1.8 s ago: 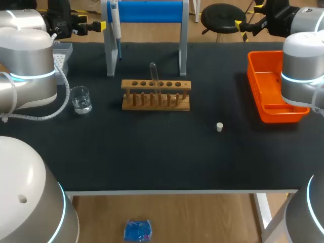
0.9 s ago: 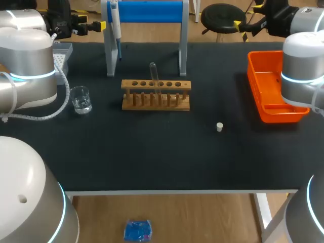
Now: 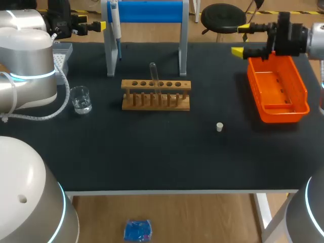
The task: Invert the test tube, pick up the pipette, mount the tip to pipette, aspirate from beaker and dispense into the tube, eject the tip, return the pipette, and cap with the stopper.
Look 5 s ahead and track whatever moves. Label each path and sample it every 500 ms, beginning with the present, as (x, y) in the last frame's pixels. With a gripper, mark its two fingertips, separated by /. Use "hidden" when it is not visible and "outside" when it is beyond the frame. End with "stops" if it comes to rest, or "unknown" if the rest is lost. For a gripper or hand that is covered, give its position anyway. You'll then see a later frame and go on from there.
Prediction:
robot's left gripper: (88, 18)/(104, 23) (88, 18)/(104, 23) (88, 18)/(104, 23) (104, 31)/(119, 44) (117, 51)/(129, 67) (114, 57)/(126, 75) stops
robot's right gripper: (230, 49)/(235, 31) (241, 70)/(240, 49) (241, 70)/(240, 48) (241, 70)/(240, 48) (241, 70)/(240, 48) (241, 70)/(240, 48) (241, 70)/(240, 48) (219, 70)/(215, 49) (191, 74)/(187, 54) (174, 84)/(169, 65) (163, 88)/(158, 69)

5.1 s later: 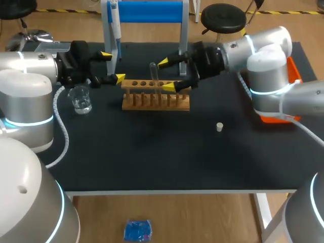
clear glass test tube: (156, 83) (156, 83) (156, 83) (157, 83) (158, 82) (158, 80) (159, 79) (159, 77) (160, 74) (160, 71) (161, 68)
robot's right gripper: (161, 87)/(157, 68) (154, 84)/(151, 66) (150, 80)/(149, 68) (150, 76)/(150, 72) (151, 74)/(151, 70) (154, 73)/(154, 69) (153, 71)/(153, 67) (154, 66)/(154, 63) (155, 64)/(155, 60) (155, 60)/(155, 57) (156, 56)/(156, 53)

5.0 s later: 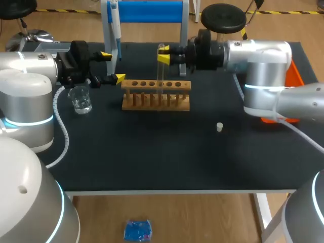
clear glass test tube: (161, 68) (163, 63) (165, 60) (166, 59) (166, 58) (167, 55) (166, 47) (170, 47) (174, 52) (178, 64) (179, 65)
robot's right gripper: (156, 56)/(156, 53) (157, 51)/(157, 47) (160, 47)/(160, 43) (161, 46)/(161, 42) (161, 46)/(161, 42) (160, 38)/(160, 36) (158, 26)/(158, 27) (161, 26)/(162, 31) (165, 31)/(165, 36) (170, 40)/(169, 45) (171, 43)/(171, 48)

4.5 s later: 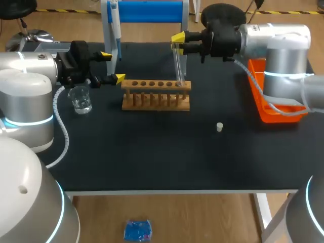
robot's left gripper: (113, 58)/(124, 75) (113, 58)/(124, 75) (113, 58)/(124, 75) (119, 46)/(128, 69) (112, 42)/(121, 70) (115, 40)/(124, 66) (134, 47)/(133, 68) (148, 55)/(144, 77) (163, 59)/(160, 83) (179, 63)/(176, 86) (192, 63)/(189, 87)

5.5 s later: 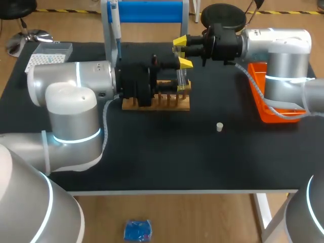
clear glass test tube: (180, 67) (180, 65) (179, 62) stops
robot's left gripper: (193, 67)/(190, 83) (193, 74)/(192, 79) (191, 72)/(190, 78) stops
robot's right gripper: (171, 43)/(171, 48) (172, 43)/(171, 48) (172, 40)/(171, 51) (172, 34)/(170, 57) (176, 31)/(173, 52) (200, 45)/(196, 54) (205, 68)/(203, 62) (200, 84)/(199, 71) (198, 86)/(197, 70) (198, 91)/(196, 73) (200, 91)/(197, 72)

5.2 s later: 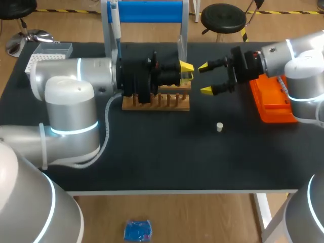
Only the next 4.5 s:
clear glass test tube: (183, 60) (185, 56) (186, 56) (184, 55) (177, 57) (169, 60) (166, 61) (164, 59) stops
robot's left gripper: (194, 71)/(193, 76) (196, 54)/(195, 61) (197, 55)/(196, 62) (196, 54)/(195, 61) (190, 48)/(190, 55) (186, 41)/(187, 46) (175, 42)/(177, 46) (171, 35)/(173, 39) (172, 31)/(174, 35) (170, 34)/(172, 37)

